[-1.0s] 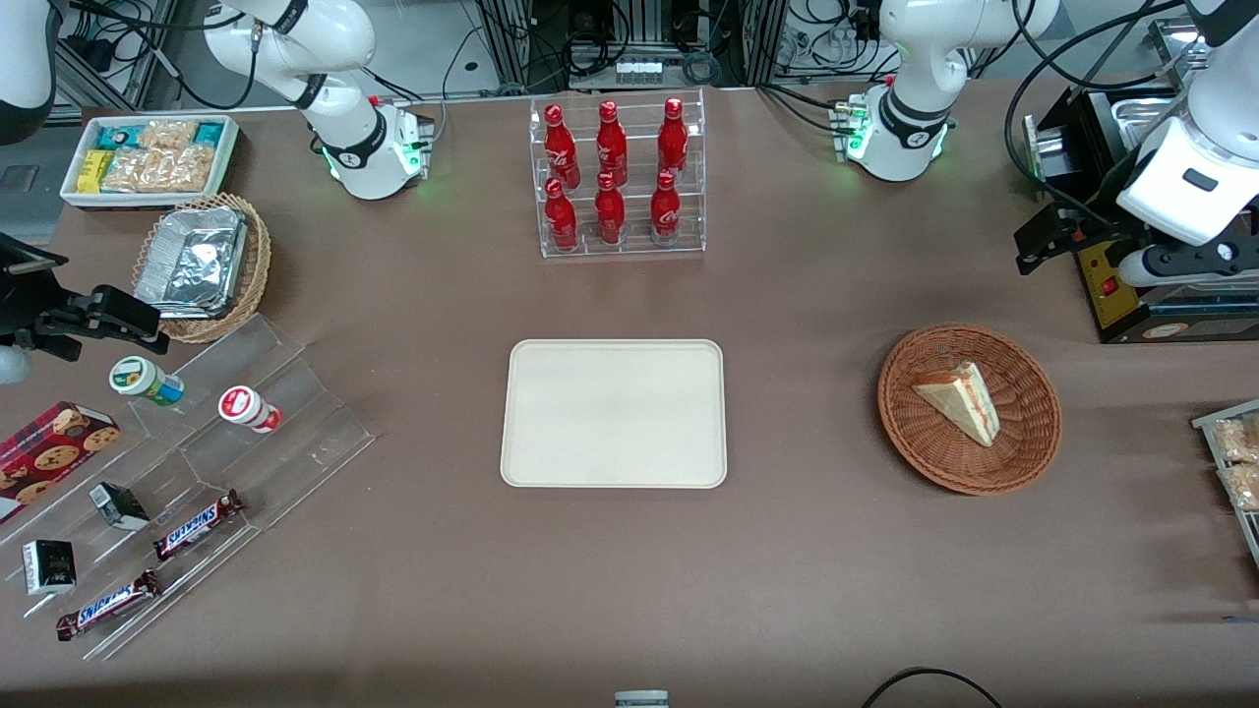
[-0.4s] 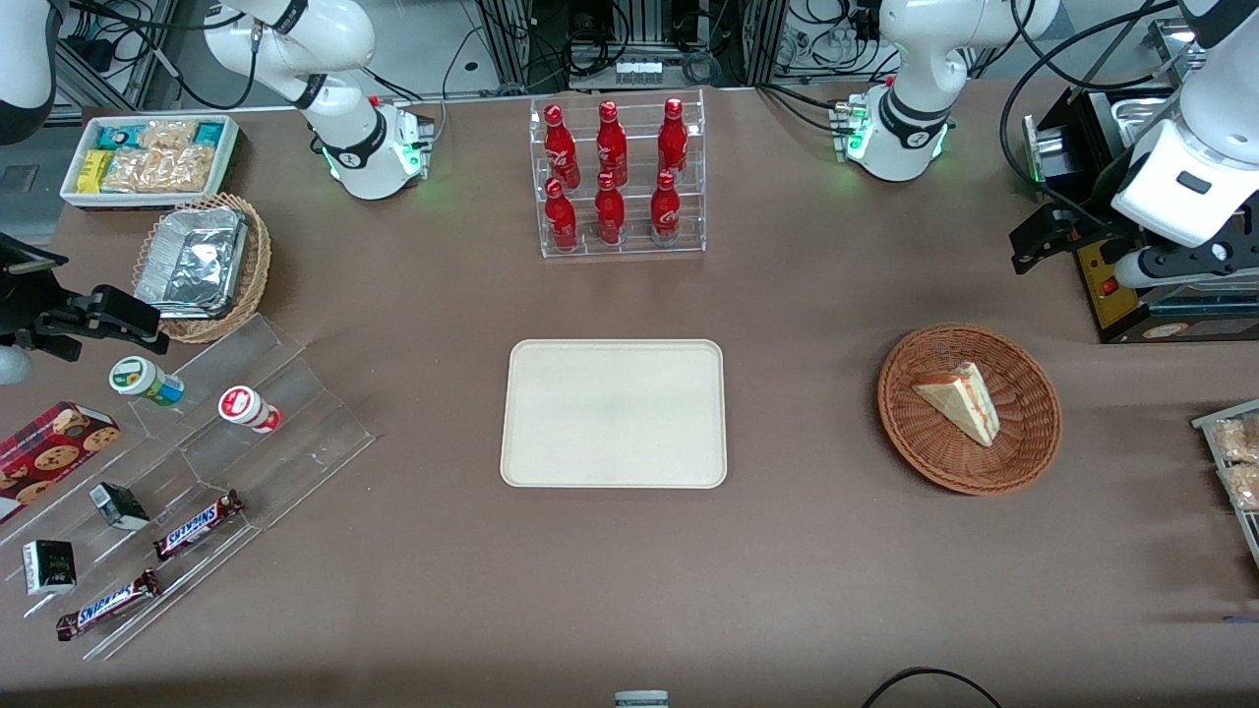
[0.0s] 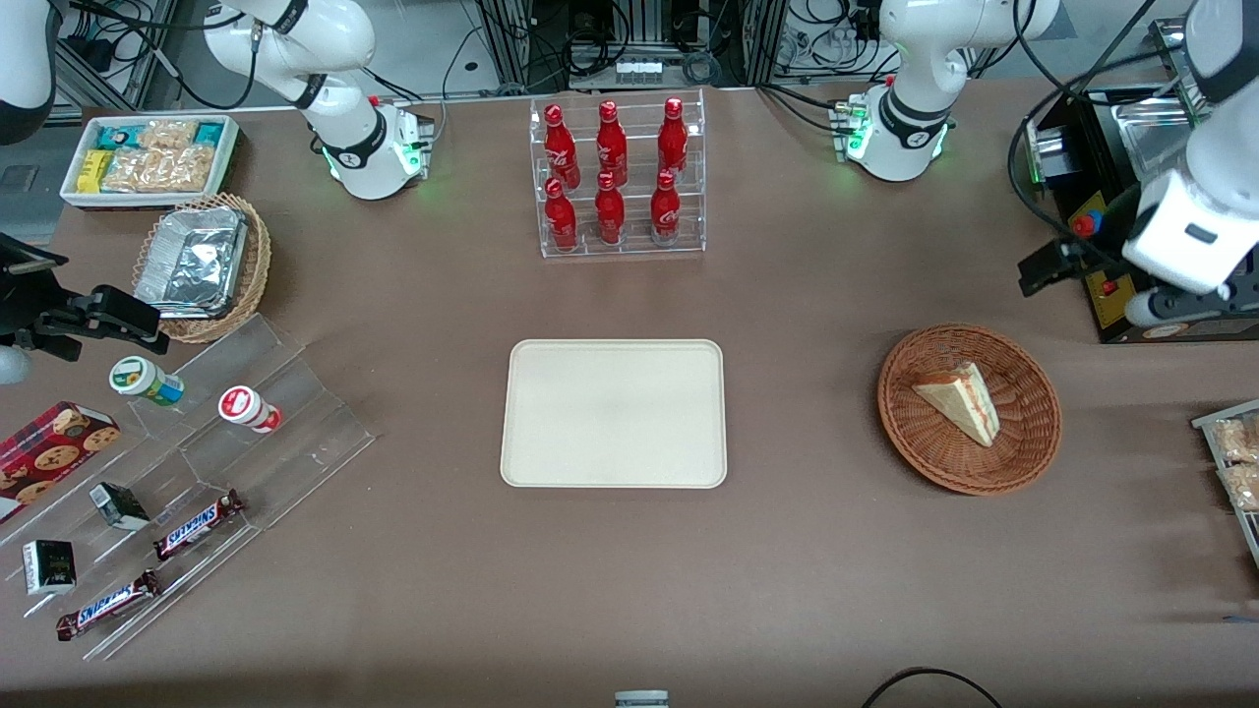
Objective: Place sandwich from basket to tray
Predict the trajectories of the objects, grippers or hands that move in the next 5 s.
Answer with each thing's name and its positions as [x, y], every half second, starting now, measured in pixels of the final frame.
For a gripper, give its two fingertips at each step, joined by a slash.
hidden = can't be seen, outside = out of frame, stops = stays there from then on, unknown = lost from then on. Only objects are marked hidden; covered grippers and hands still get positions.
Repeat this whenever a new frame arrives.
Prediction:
triangular sandwich: [962, 401] [962, 401] [962, 401] [962, 401] [962, 401] [962, 401] [963, 397] [977, 391] [874, 406] [779, 416] [707, 418]
gripper: [1027, 289]/[1103, 274] [1029, 327]/[1097, 304] [1000, 361]/[1054, 332] [981, 395]/[1016, 356] [961, 406]/[988, 365] [948, 411]/[973, 374] [950, 400]/[964, 381] [967, 392]/[978, 379] [864, 403]/[879, 393] [757, 409]/[773, 404] [675, 400]/[694, 400]

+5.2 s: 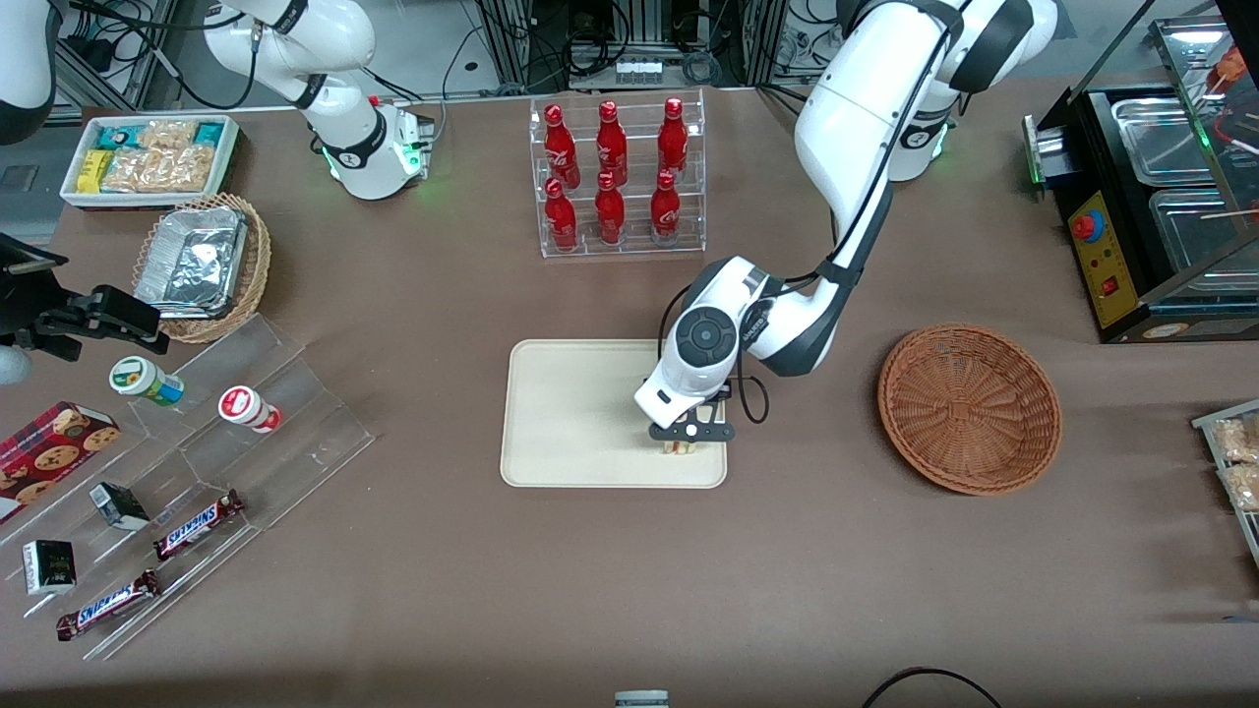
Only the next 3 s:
gripper: [672, 401]/[691, 401] [661, 403]/[685, 403] [652, 413]/[706, 412] [777, 420]/[836, 404] [909, 372]/[971, 354] [999, 319]/[1068, 302] [1019, 282]/[1097, 271]

